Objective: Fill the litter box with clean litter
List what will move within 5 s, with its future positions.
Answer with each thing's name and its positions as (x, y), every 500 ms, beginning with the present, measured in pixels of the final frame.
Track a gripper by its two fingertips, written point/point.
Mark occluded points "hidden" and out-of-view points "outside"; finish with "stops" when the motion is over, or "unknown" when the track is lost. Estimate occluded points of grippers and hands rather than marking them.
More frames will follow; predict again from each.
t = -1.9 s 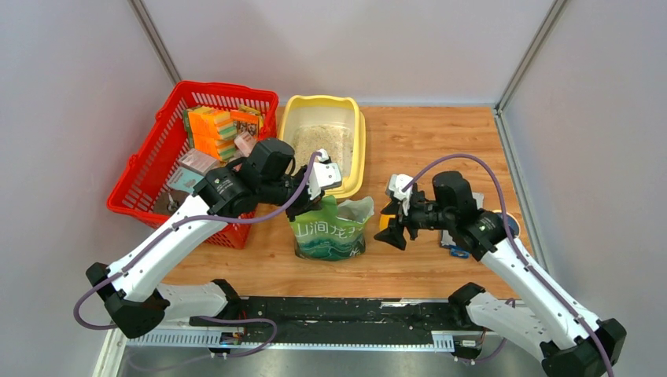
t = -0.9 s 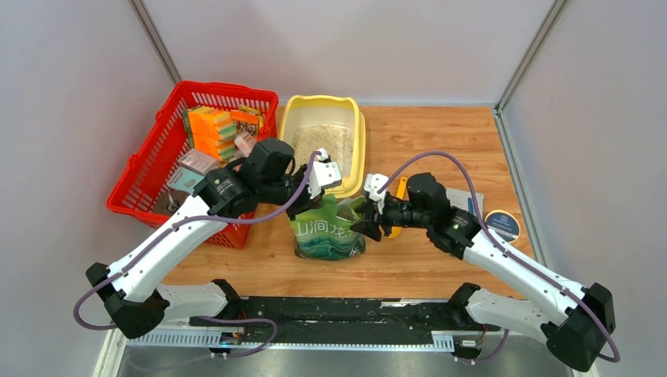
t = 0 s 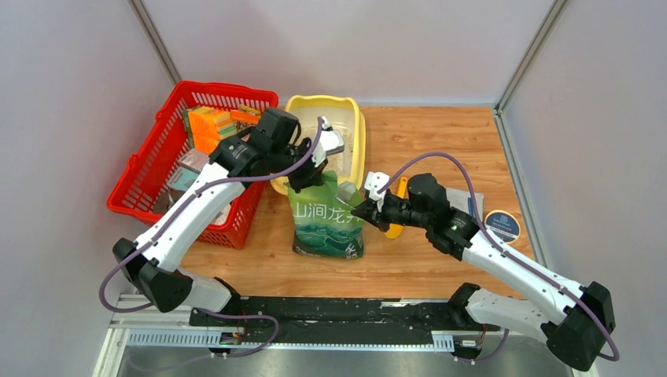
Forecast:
robot's left gripper: (322, 180)/(322, 180) (318, 190)/(318, 190) (316, 192)/(316, 192) (320, 182)/(325, 191) (308, 113)/(315, 122) (334, 169)/(334, 169) (351, 201)/(351, 201) (352, 199)/(352, 199) stops
robot's right gripper: (351, 213)/(351, 213) (352, 211)/(353, 210) (349, 218)/(352, 209) (347, 214)/(347, 214) (347, 214)/(347, 214) (349, 215)/(349, 215) (350, 214)/(350, 214) (352, 206)/(354, 201) (353, 205)/(358, 195) (353, 204)/(362, 187) (348, 203)/(358, 188)

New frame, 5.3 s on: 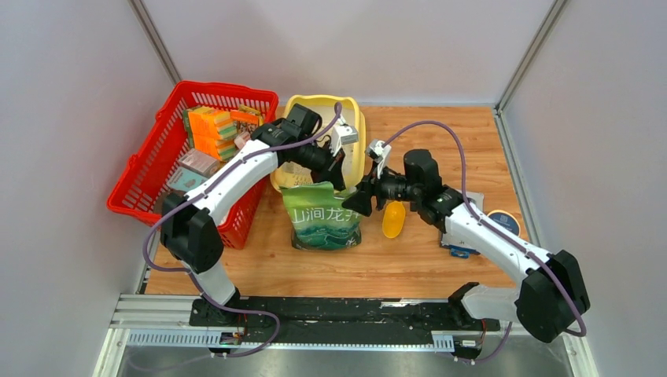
green litter bag: (323, 217) (323, 216) (323, 216) (326, 220) (327, 221) (332, 217) (337, 211) stops
robot's left gripper: (346, 190)/(346, 190) (346, 185)/(346, 185) (342, 183)/(342, 183) (288, 162)/(293, 168) (282, 201)/(286, 213) (310, 203)/(312, 205) (325, 197)/(325, 197) (323, 191)/(323, 191) (323, 189)/(323, 189) stops
robot's right gripper: (342, 203)/(350, 191) (339, 201)/(345, 192) (340, 199)/(341, 197) (344, 201)/(344, 201) (345, 202)/(345, 202) (349, 204)/(349, 204) (356, 202)/(358, 199) (352, 199)/(356, 192) (352, 198)/(357, 191) (350, 199)/(353, 194) (351, 197)/(351, 197)

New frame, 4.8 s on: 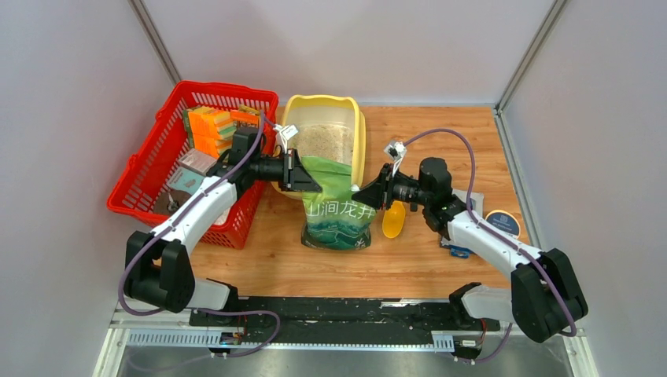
green litter bag: (337, 206) (335, 209) (335, 217) (335, 220) (336, 221) (337, 225) (338, 229) stops
robot's left gripper: (320, 188)/(320, 188) (319, 188)/(321, 188) (317, 201)/(317, 201) (312, 207)/(314, 206) (302, 182)/(307, 205) (323, 205)/(319, 224) (323, 216)/(322, 219) stops
robot's right gripper: (351, 196)/(352, 195) (349, 200)/(349, 200) (349, 211)/(349, 211) (351, 217)/(351, 217) (350, 215)/(350, 215) (350, 214)/(350, 214) (350, 214)/(350, 214) (363, 189)/(365, 191) (358, 228)/(360, 206) (348, 229)/(348, 207) (348, 229)/(348, 211)

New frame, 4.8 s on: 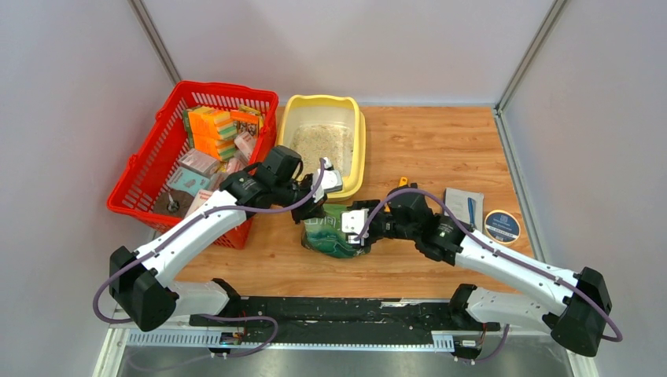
robot's left gripper: (325, 216)/(325, 216) (325, 217)/(325, 217) (325, 217)/(325, 217) (324, 219)/(324, 219) (330, 216)/(330, 225) (346, 217)/(346, 217) (346, 218)/(346, 218) (340, 214)/(340, 214) (344, 214)/(345, 219) stops
robot's right gripper: (347, 229)/(347, 209) (349, 226)/(349, 214) (351, 222)/(352, 216) (353, 219)/(353, 218) (354, 220)/(354, 220) (355, 220)/(355, 218) (359, 225)/(361, 216) (356, 218)/(356, 218) (352, 214)/(352, 214) (357, 223)/(359, 210) (358, 217)/(358, 217)

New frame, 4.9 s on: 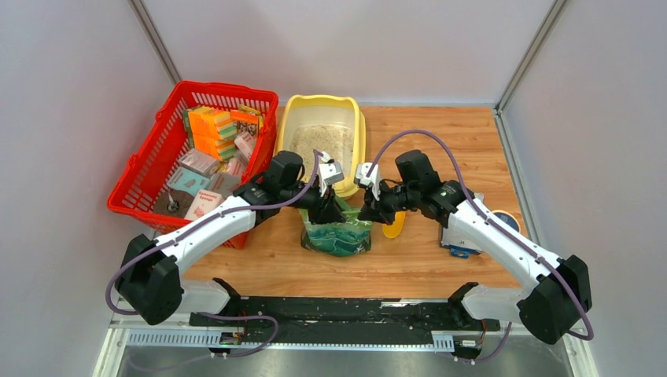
robot's right gripper: (358, 217)/(358, 217) (359, 218)/(360, 214) (403, 183)/(414, 181) (416, 194)/(427, 195) (381, 197)/(386, 182) (363, 224)/(363, 206) (355, 231)/(355, 212) (352, 228)/(355, 210) (351, 224)/(354, 205) (351, 223)/(353, 211) (352, 220)/(354, 211)

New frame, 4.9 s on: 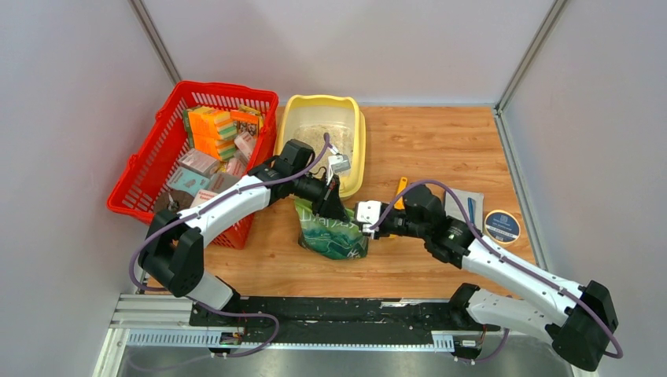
robot's left gripper: (348, 219)/(348, 219) (346, 218)/(346, 218) (334, 214)/(336, 221) (325, 213)/(327, 220) (341, 202)/(344, 221) (351, 215)/(351, 215) (352, 213)/(353, 218) (361, 212)/(362, 219) (347, 198)/(351, 217) (338, 200)/(341, 219) (350, 206)/(350, 223)
robot's right gripper: (353, 221)/(354, 211) (351, 216)/(352, 213) (352, 209)/(352, 209) (350, 209)/(350, 209) (353, 211)/(353, 211) (357, 214)/(359, 206) (362, 214)/(362, 213) (363, 214)/(363, 213) (362, 220)/(364, 202) (352, 221)/(353, 204) (354, 221)/(355, 210)

